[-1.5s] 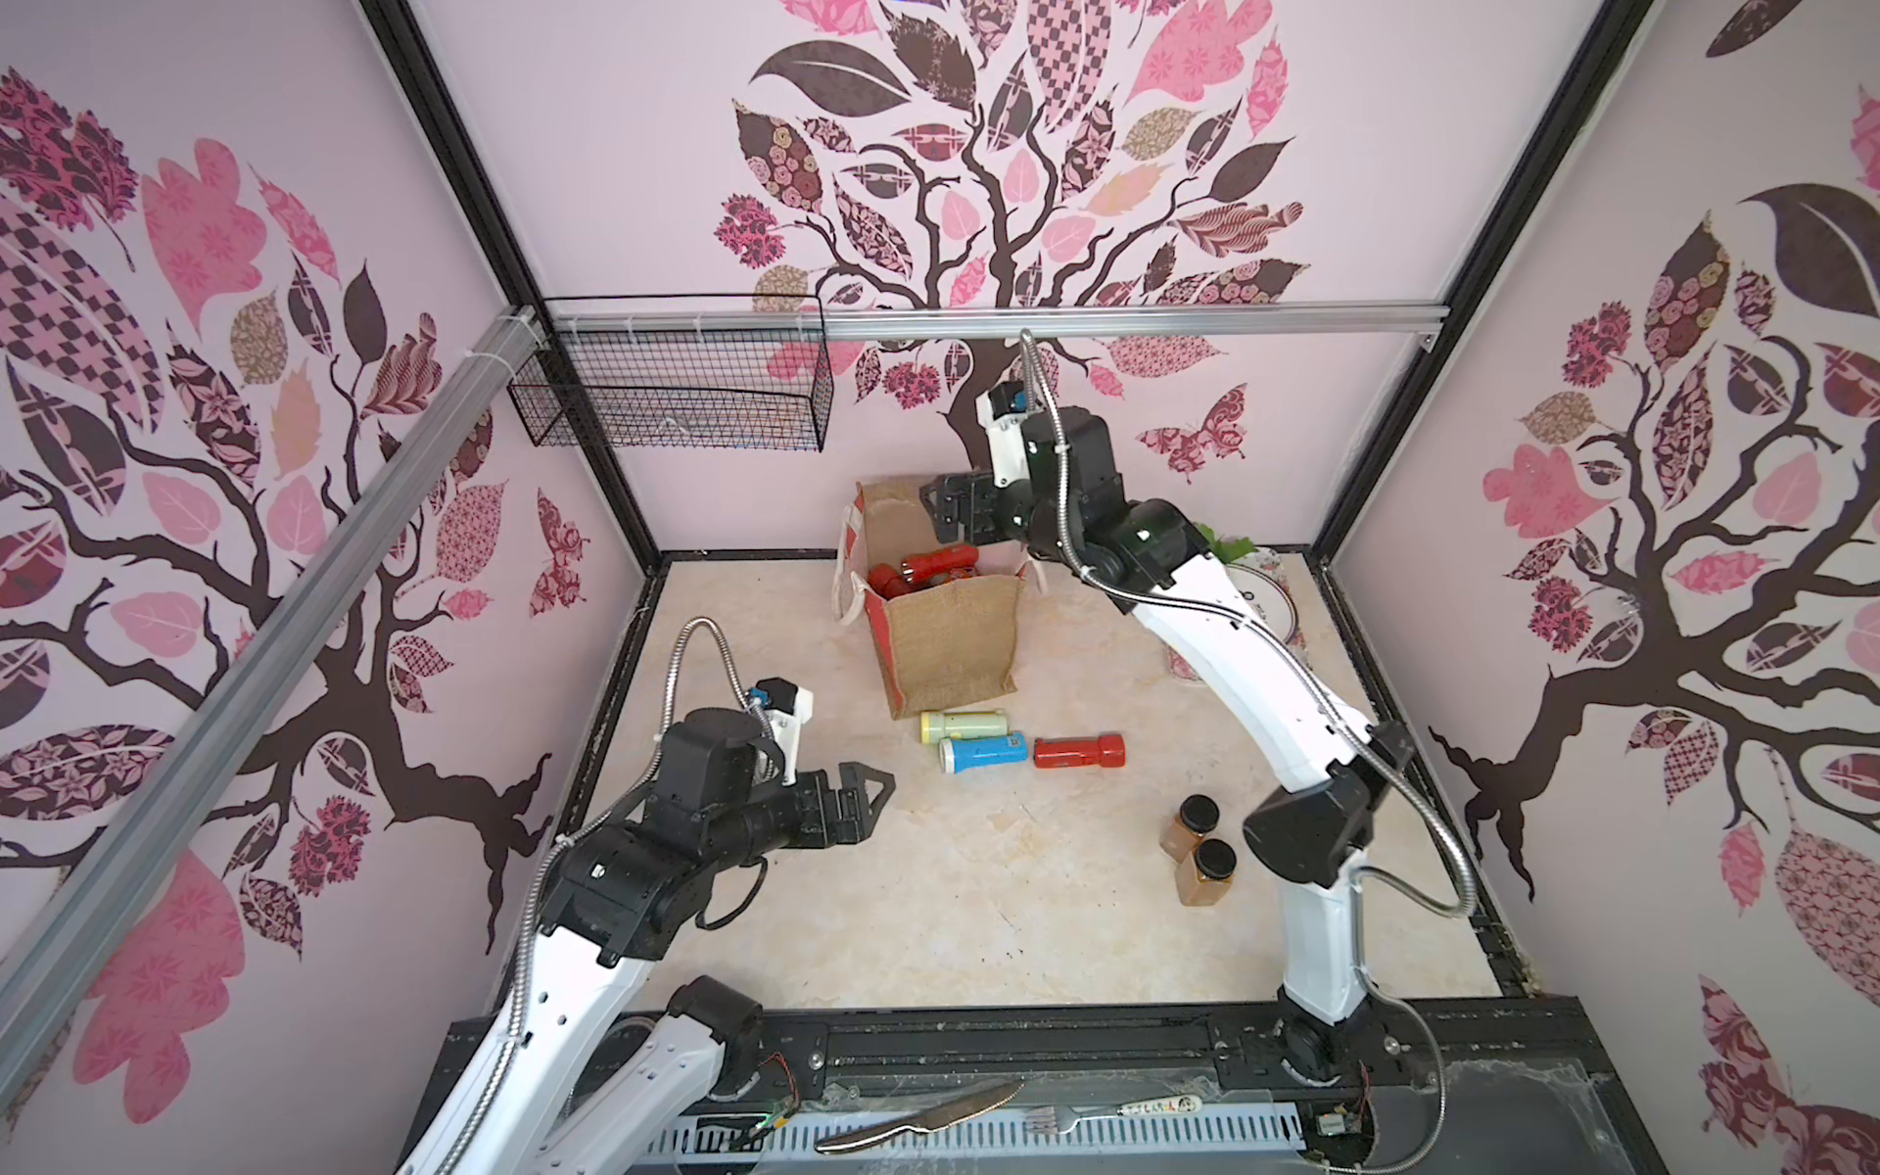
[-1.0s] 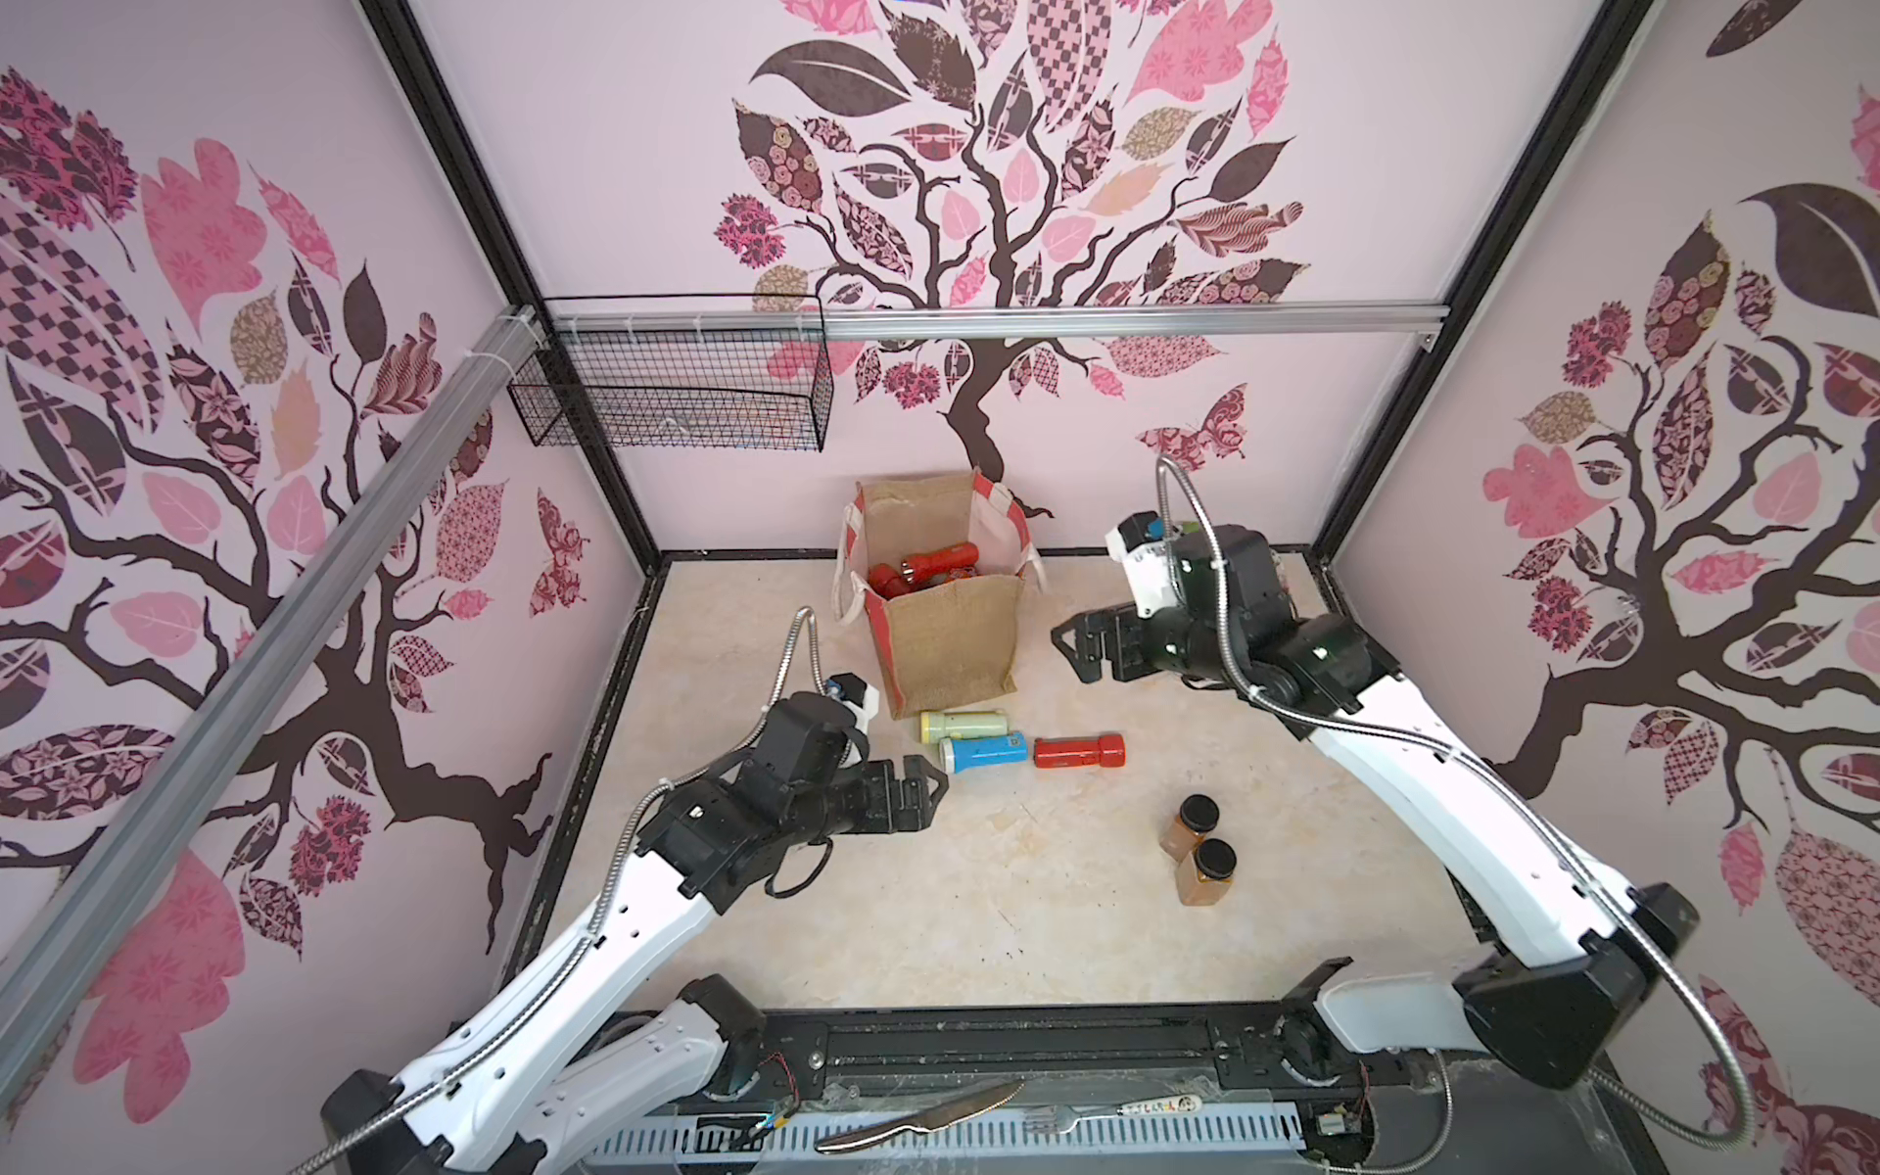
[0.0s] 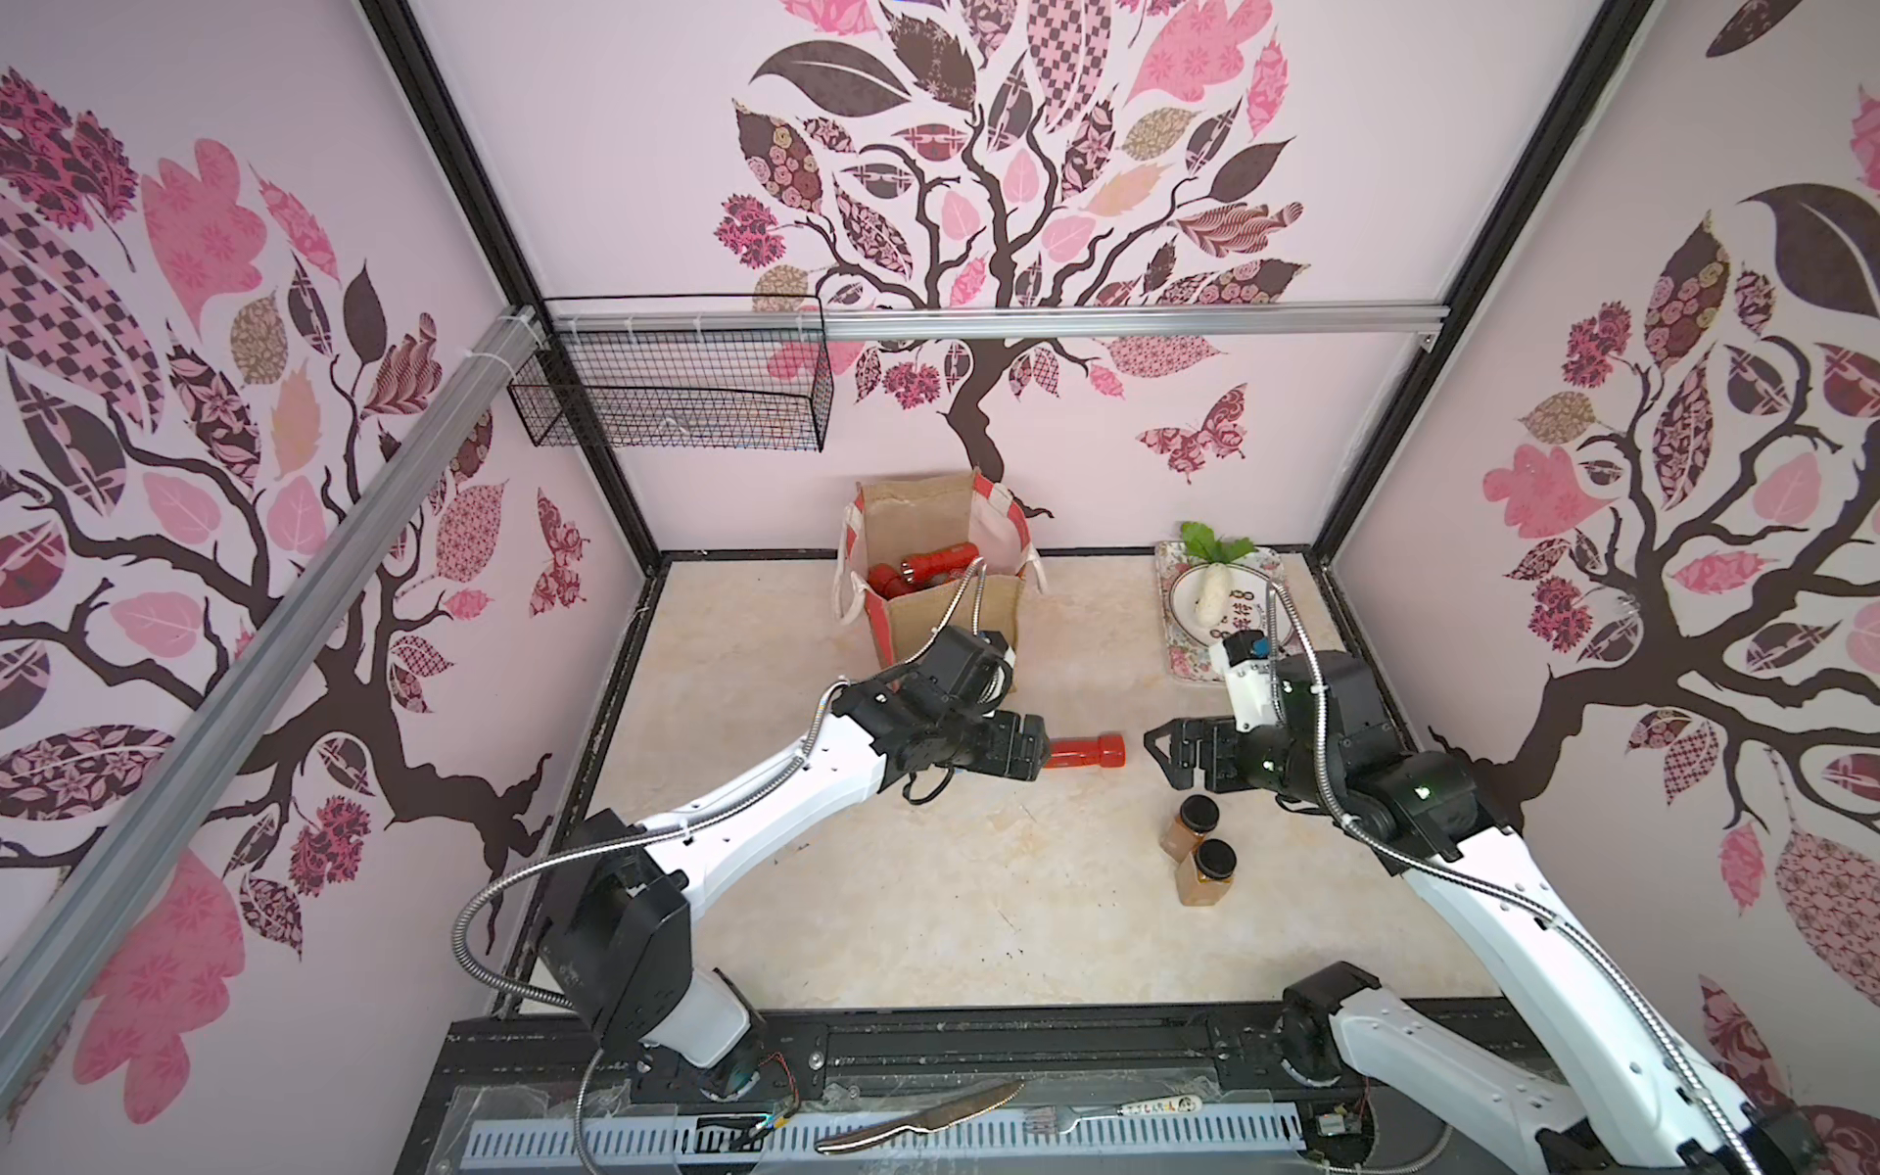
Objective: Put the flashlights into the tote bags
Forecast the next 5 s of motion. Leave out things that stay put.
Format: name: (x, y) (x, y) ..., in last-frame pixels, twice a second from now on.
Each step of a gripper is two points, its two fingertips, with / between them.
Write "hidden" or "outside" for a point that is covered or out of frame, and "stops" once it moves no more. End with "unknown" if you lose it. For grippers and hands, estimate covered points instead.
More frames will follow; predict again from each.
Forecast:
red flashlight: (1078, 752) (1078, 752) (1078, 752) (1078, 752) (1081, 755) (1090, 770) (1090, 773) (1071, 745) (1052, 718) (1031, 678) (1002, 585)
robot's left gripper: (984, 743)/(1049, 753) (1026, 728)/(1085, 743) (1042, 723)/(1094, 744) (1049, 733)/(1096, 759) (1049, 746)/(1089, 772) (1059, 768)/(1085, 789) (1055, 775)/(1080, 797) (1056, 789)/(1074, 802) (1059, 739)/(1082, 749) (997, 713)/(1021, 721) (975, 607)/(1004, 615)
robot's right gripper: (1146, 739)/(1216, 733) (1150, 762)/(1217, 755) (1146, 749)/(1214, 749) (1161, 740)/(1235, 743) (1160, 741)/(1235, 744) (1165, 736)/(1241, 738) (1167, 731)/(1243, 733) (1173, 722)/(1251, 723) (1161, 684)/(1237, 686) (1138, 659)/(1211, 661) (1116, 650)/(1183, 636)

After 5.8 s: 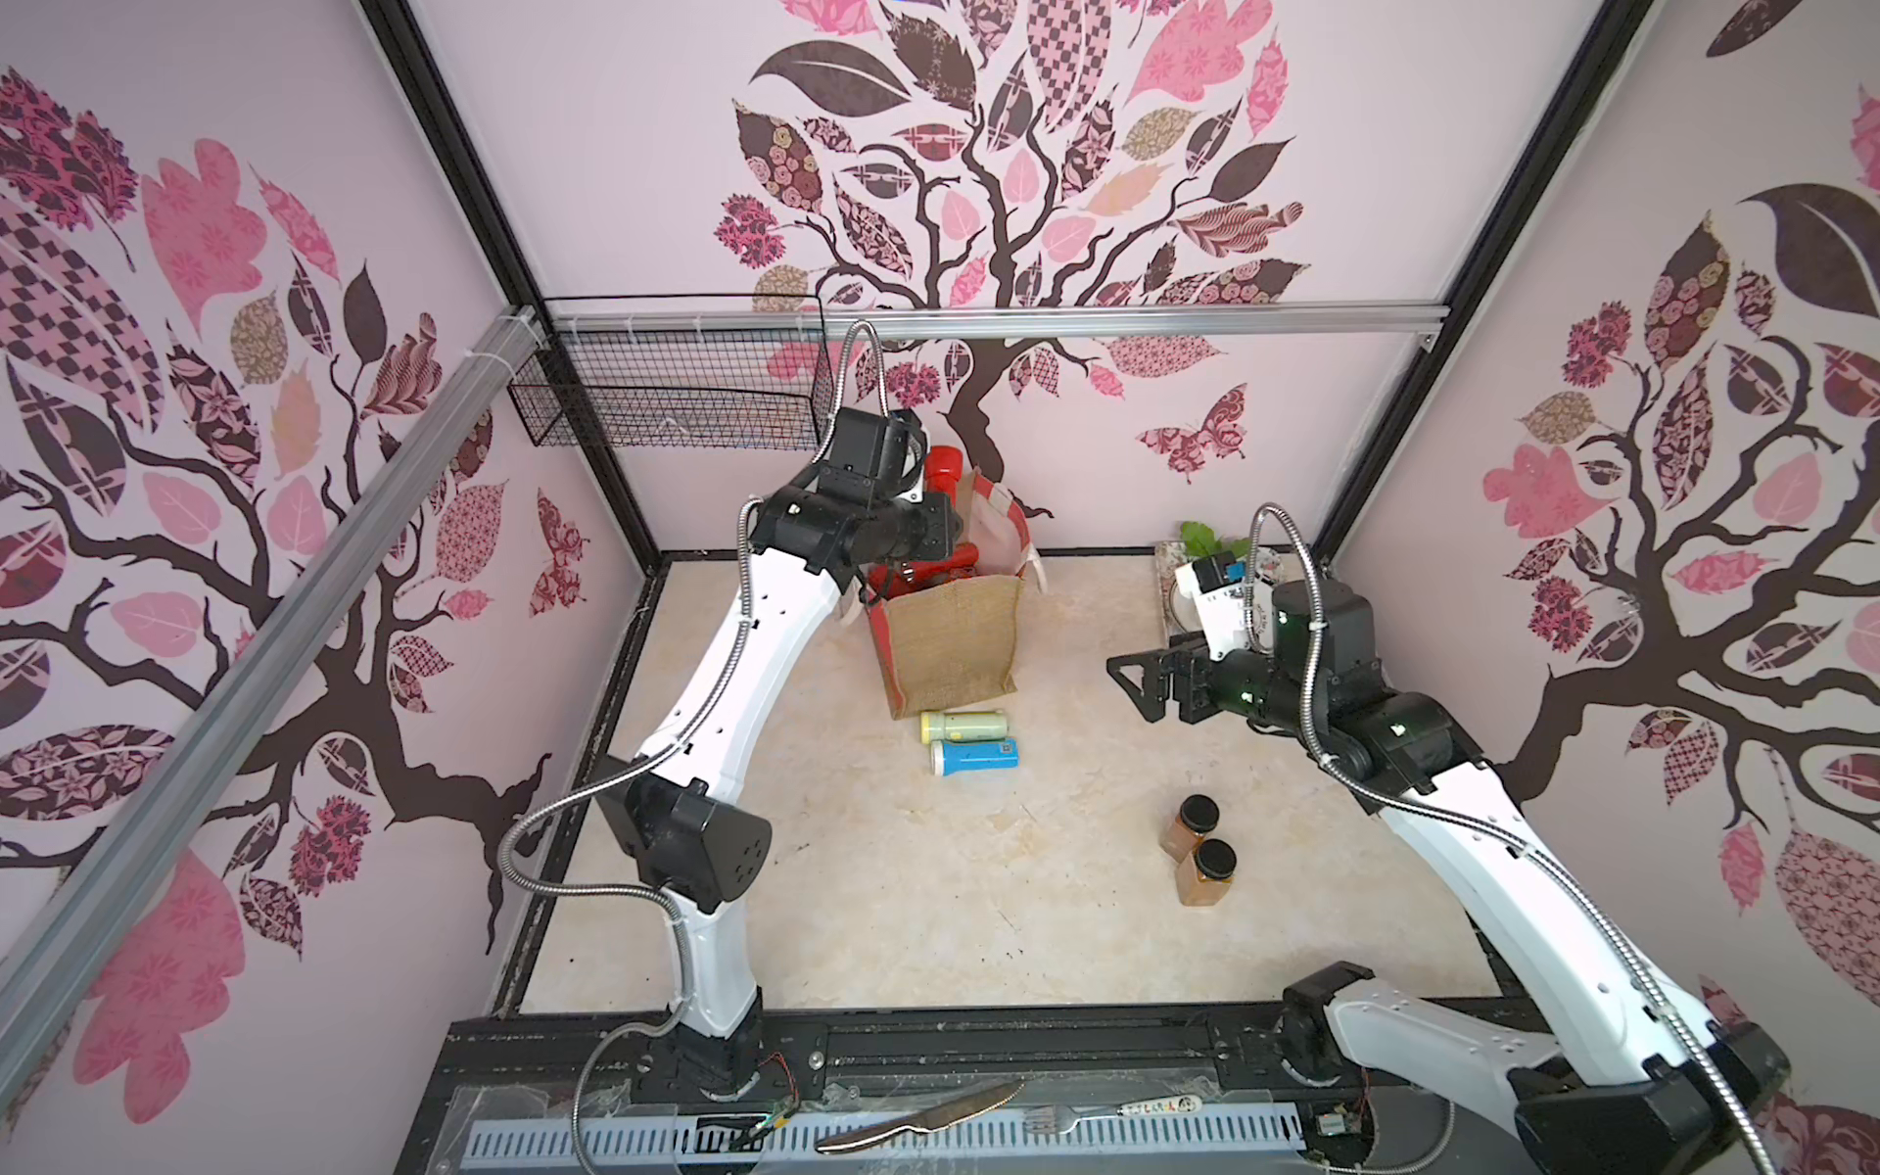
red flashlight: (937, 499) (921, 512) (912, 543) (896, 564) hidden (896, 564) stops
robot's left gripper: (926, 526)/(953, 525) (910, 534)/(933, 530) (905, 555)/(928, 553) (889, 547)/(941, 539) (896, 515)/(955, 514) (947, 670)/(1002, 696) (961, 725)/(1007, 755) (956, 761)/(997, 793) (967, 744)/(1003, 777) (969, 750)/(1001, 782) (982, 775)/(1002, 797)
robot's right gripper: (1109, 664)/(1170, 643) (1106, 656)/(1168, 633) (1086, 665)/(1144, 634) (1086, 664)/(1144, 633) (1087, 661)/(1146, 632) (1093, 706)/(1152, 681) (1099, 740)/(1158, 721) stops

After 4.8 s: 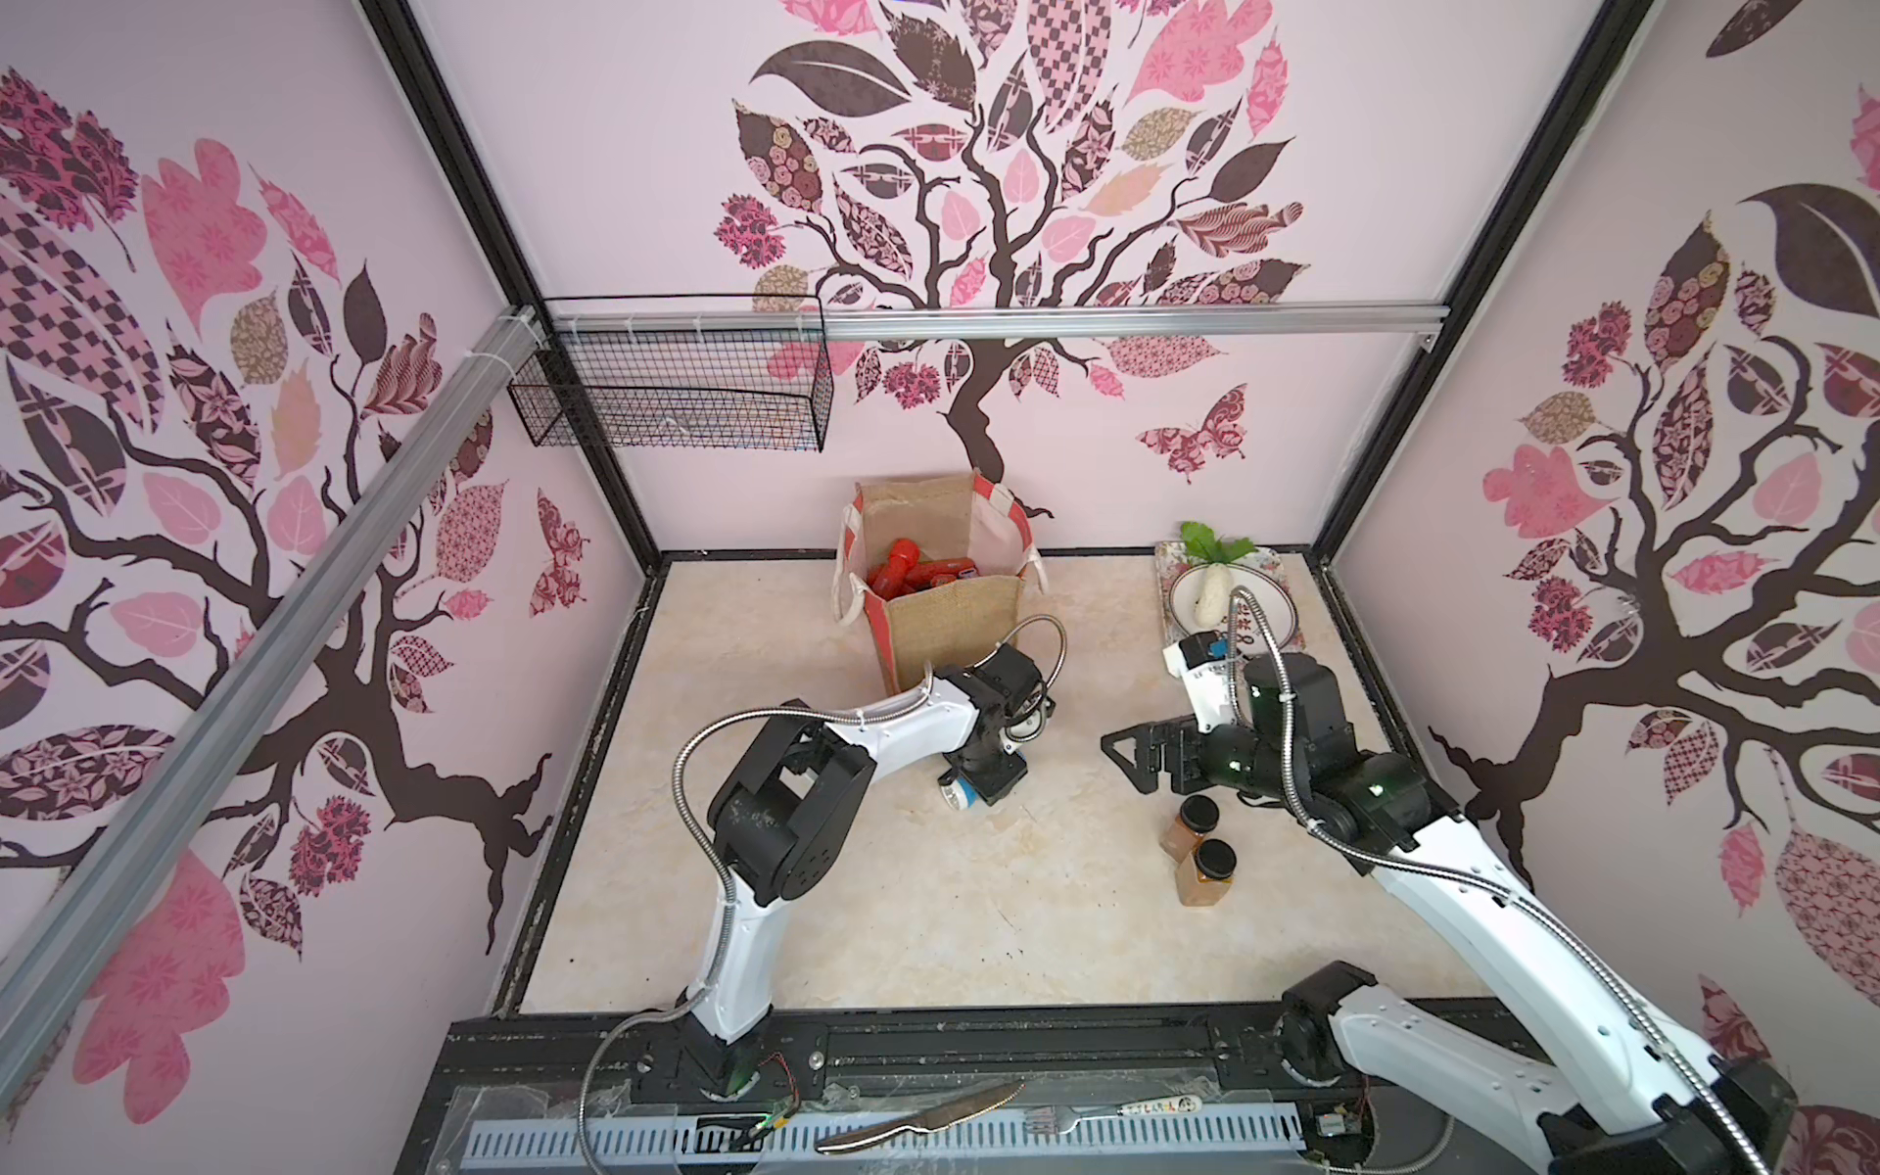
blue flashlight: (987, 775) (987, 787) (996, 758) (1005, 702) (987, 582) (958, 529) (928, 521) (916, 533) (916, 540) (914, 570) (913, 582)
robot's left gripper: (979, 768)/(1004, 793) (981, 784)/(997, 801) (990, 755)/(1010, 769) (998, 695)/(1021, 707) (976, 582)/(1002, 588) (955, 519)/(982, 522) (912, 513)/(936, 511) (900, 535)/(922, 533) (901, 538)/(923, 536) (886, 527)/(935, 524) (887, 496)/(941, 497)
robot's right gripper: (1101, 744)/(1160, 730) (1104, 743)/(1163, 728) (1108, 741)/(1168, 720) (1109, 724)/(1170, 699) (1106, 715)/(1167, 689) (1098, 698)/(1159, 672) (1090, 687)/(1150, 661) stops

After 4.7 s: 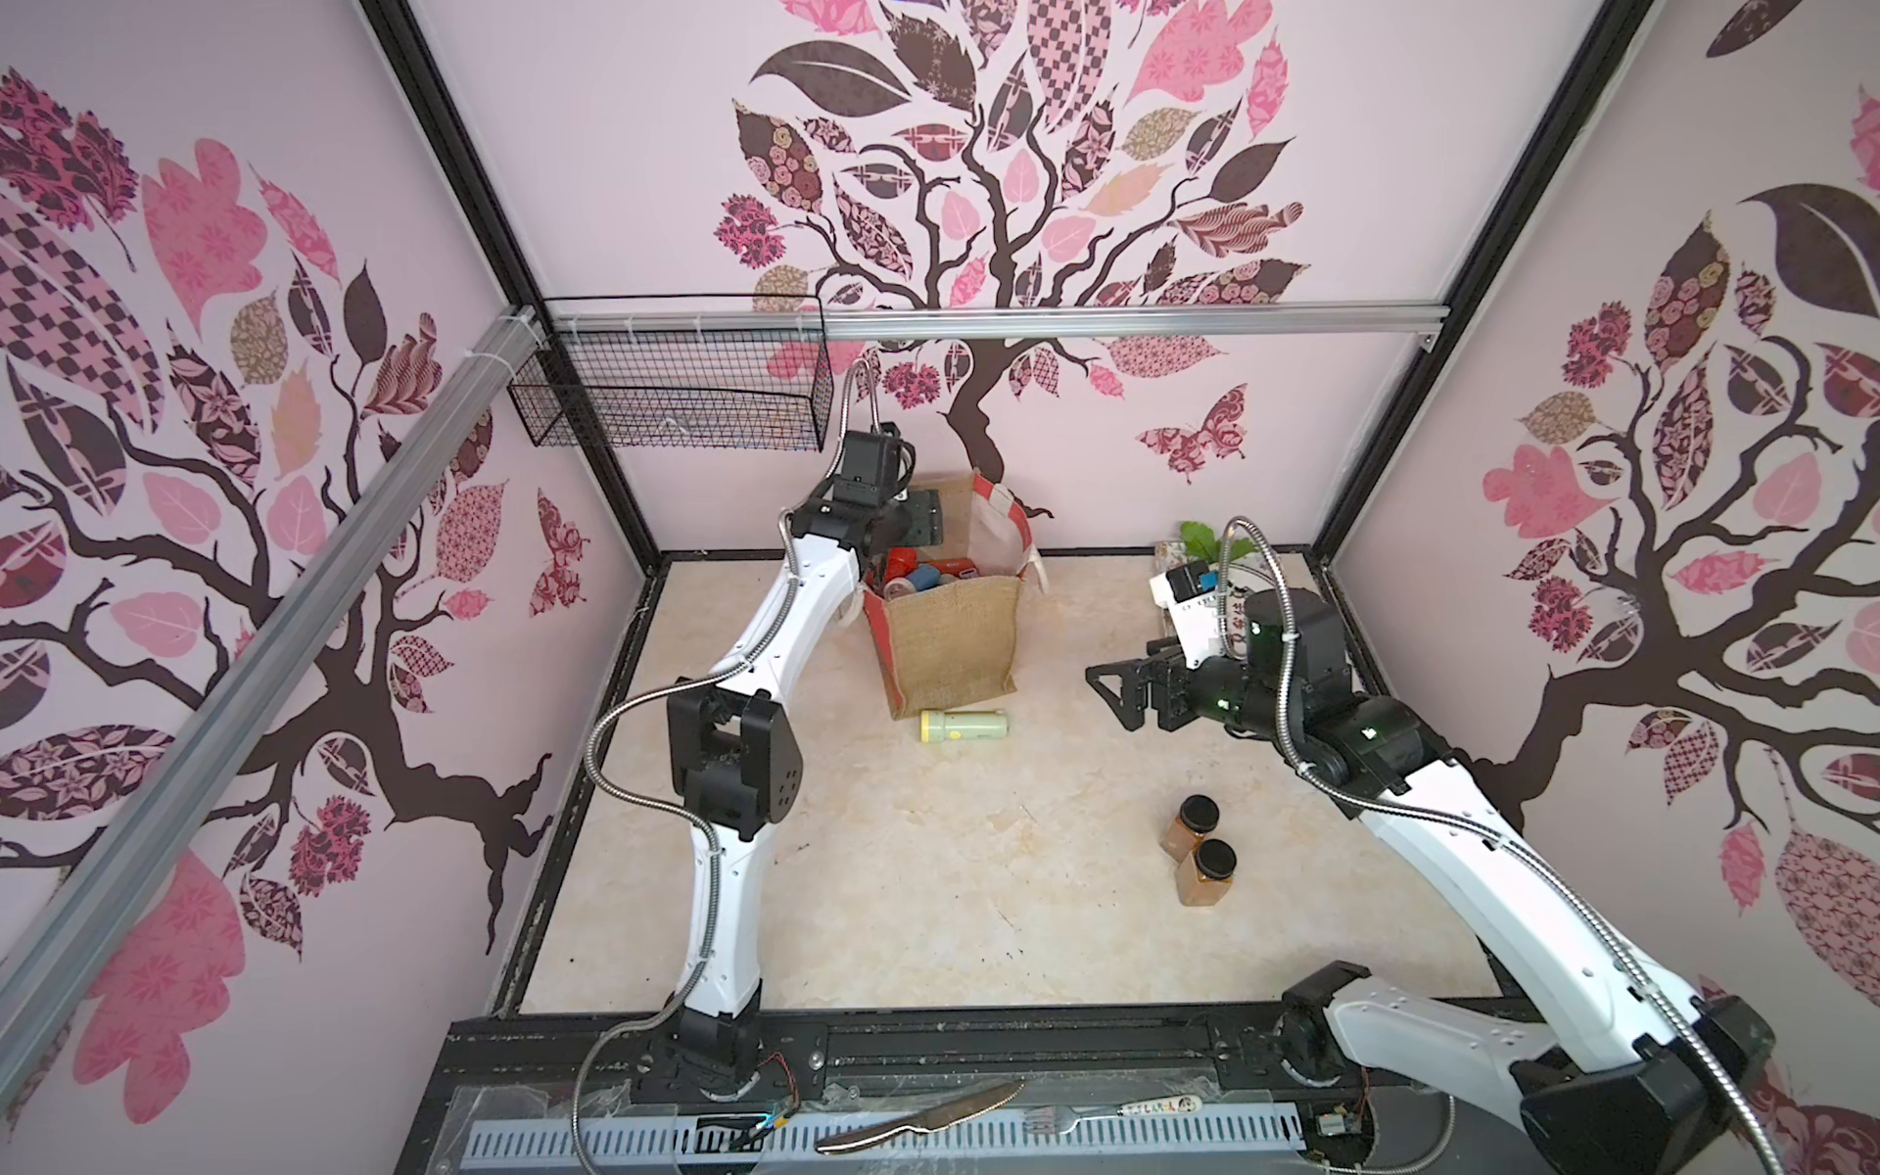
robot's left gripper: (884, 513)/(934, 510) (898, 521)/(954, 527) (897, 631)/(952, 641) (843, 702)/(896, 694) (801, 746)/(854, 727) (786, 780)/(839, 752) (775, 815)/(832, 785) stops
robot's right gripper: (1086, 675)/(1145, 649) (1085, 672)/(1145, 648) (1079, 667)/(1138, 644) (1044, 684)/(1099, 649) (1002, 703)/(1049, 658) (983, 713)/(1026, 663) (982, 732)/(1021, 679) (971, 743)/(1006, 690) (963, 734)/(995, 685) (957, 730)/(987, 685) (956, 738)/(987, 699)

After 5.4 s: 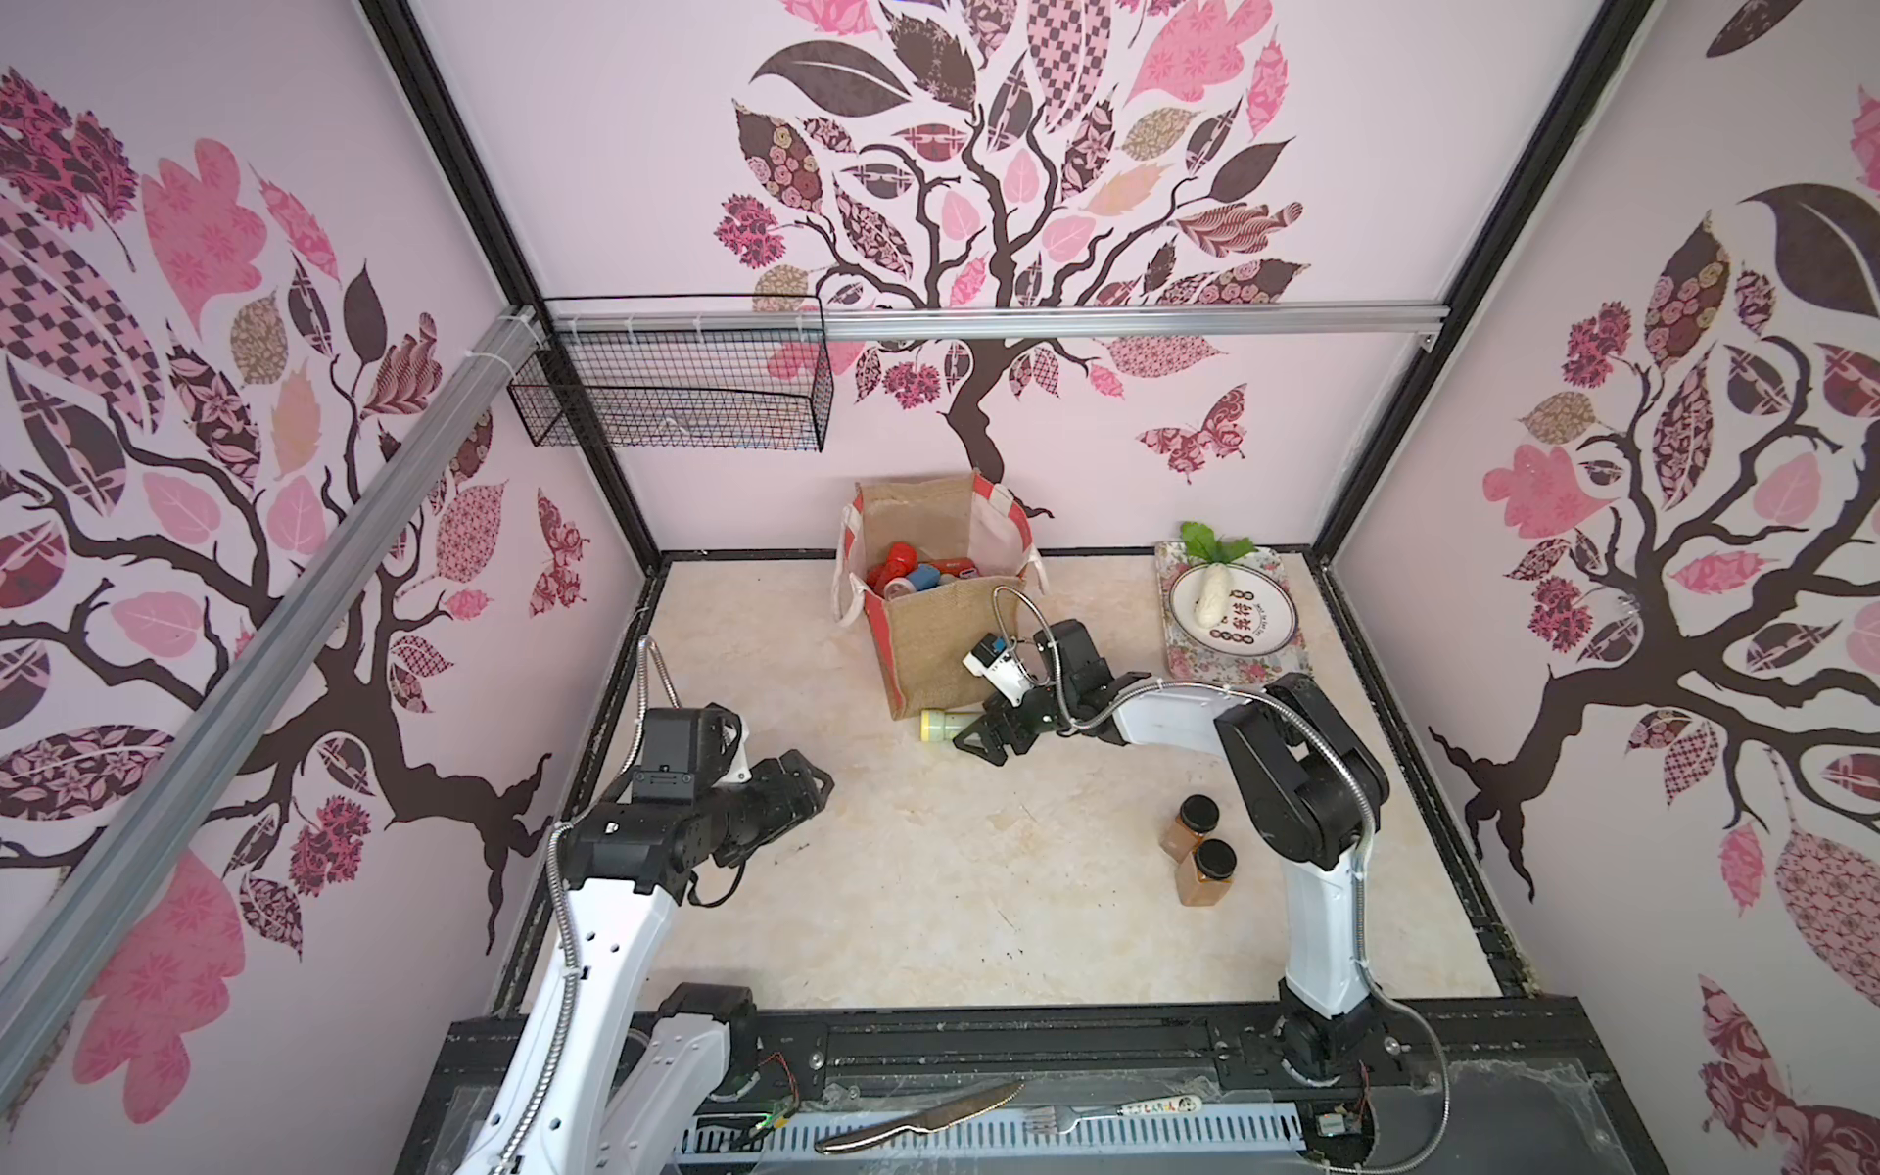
pale green flashlight: (963, 726) (969, 728) (967, 733) (967, 734) (967, 734) (973, 733) (992, 735) (1011, 698) (996, 621) (979, 573) (962, 532)
robot's left gripper: (778, 820)/(831, 785) (778, 821)/(830, 786) (778, 820)/(830, 785) (777, 820)/(830, 785) (777, 818)/(830, 785) (776, 818)/(830, 785) (776, 801)/(829, 770) (797, 763)/(857, 738) (820, 692)/(883, 674) (824, 634)/(889, 627) (820, 626)/(886, 620)
robot's right gripper: (956, 742)/(986, 708) (965, 760)/(992, 729) (963, 779)/(992, 748) (966, 757)/(998, 734) (963, 757)/(991, 735) (972, 753)/(990, 739) (994, 763)/(1013, 747) (1017, 736)/(1038, 720) (1002, 652)/(1025, 635) (955, 576)/(978, 561) (947, 532)/(972, 521)

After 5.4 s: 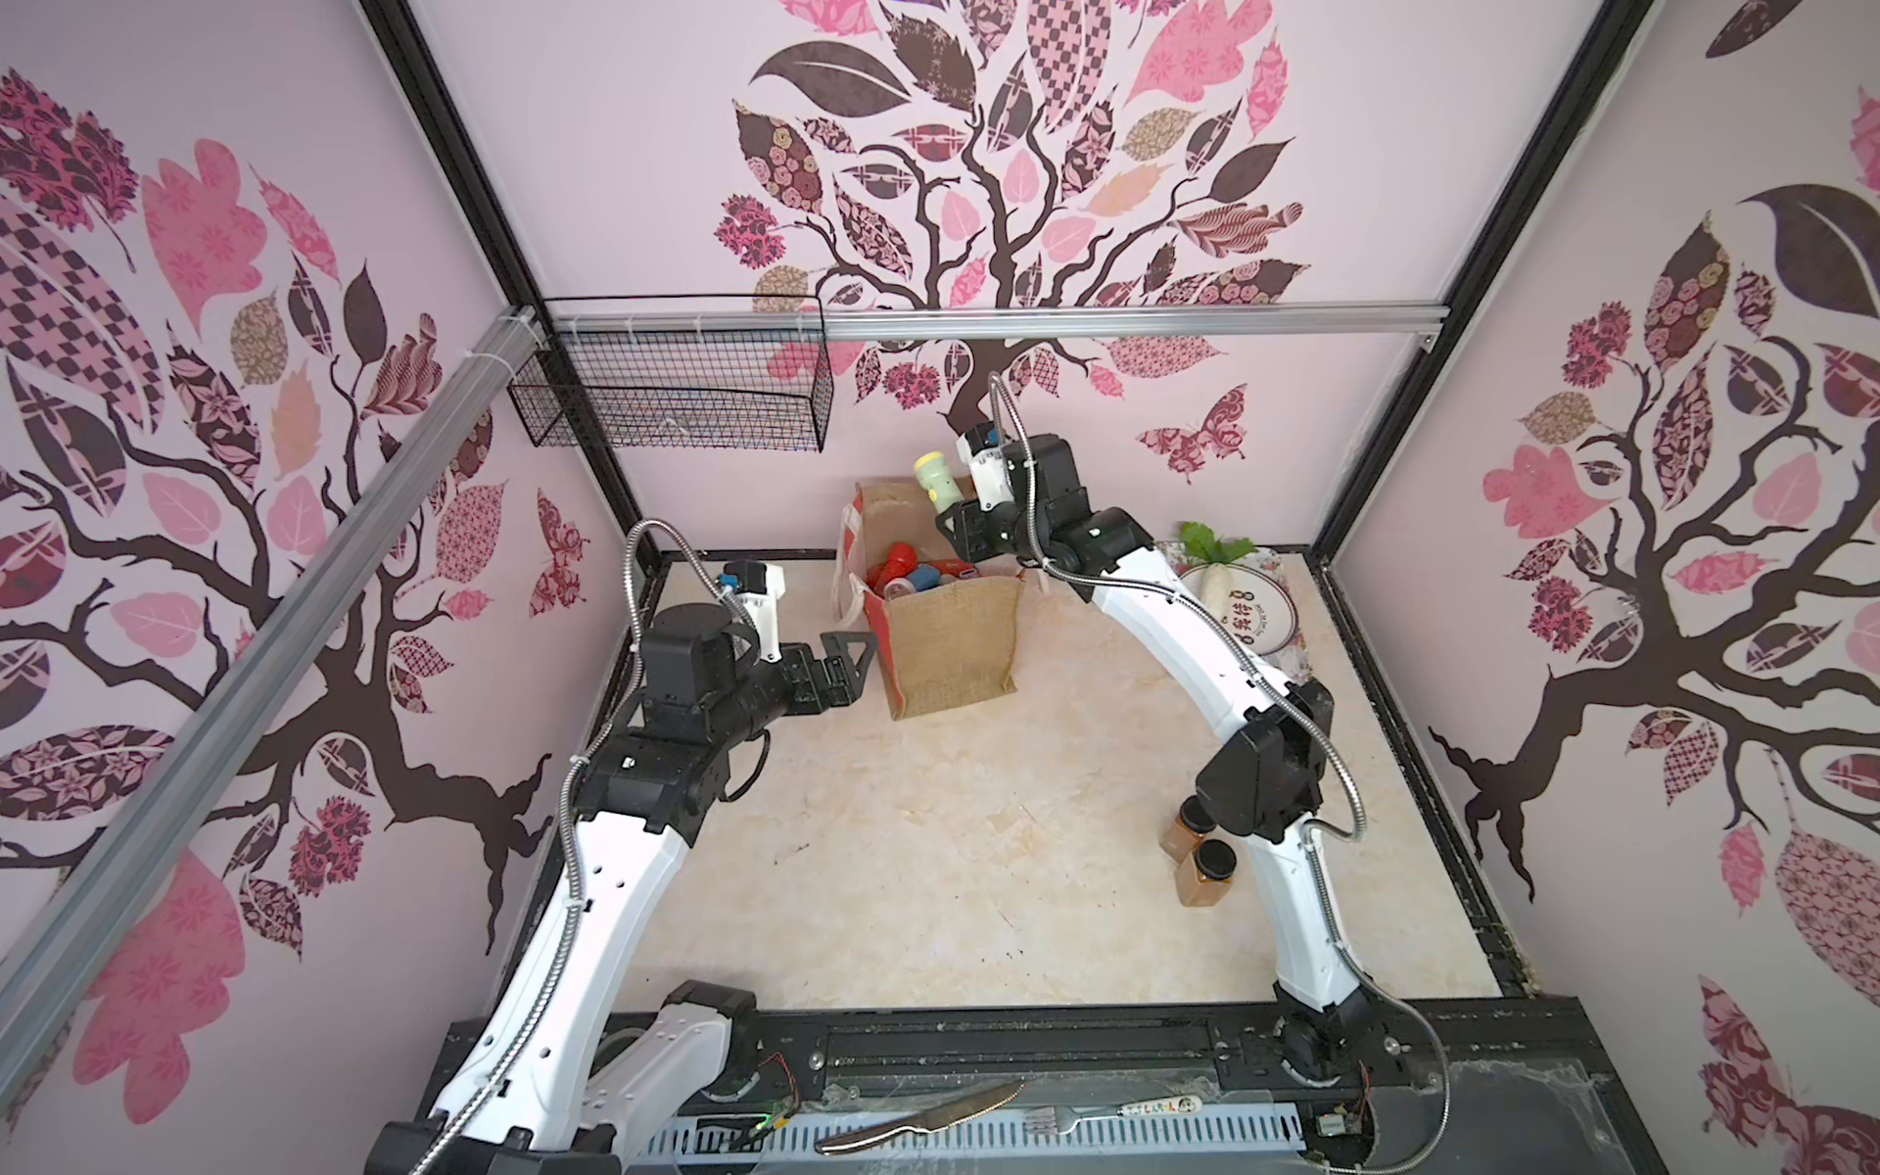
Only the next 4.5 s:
pale green flashlight: (949, 499) (945, 513) (940, 527) (934, 546) hidden hidden (967, 579) stops
robot's left gripper: (809, 649)/(876, 642) (806, 666)/(873, 657) (807, 669)/(873, 659) (807, 673)/(872, 662) (809, 674)/(874, 664) (814, 678)/(879, 668) (776, 702)/(849, 684) (701, 711)/(779, 682) (702, 719)/(778, 698) (694, 712)/(767, 693)
robot's right gripper: (937, 520)/(961, 513) (930, 549)/(953, 543) (931, 558)/(954, 551) (926, 557)/(956, 546) (913, 549)/(973, 527) (959, 541)/(1029, 518) (1064, 635)/(1140, 613) (1177, 688)/(1262, 685) (1220, 711)/(1301, 720) (1211, 721)/(1287, 730)

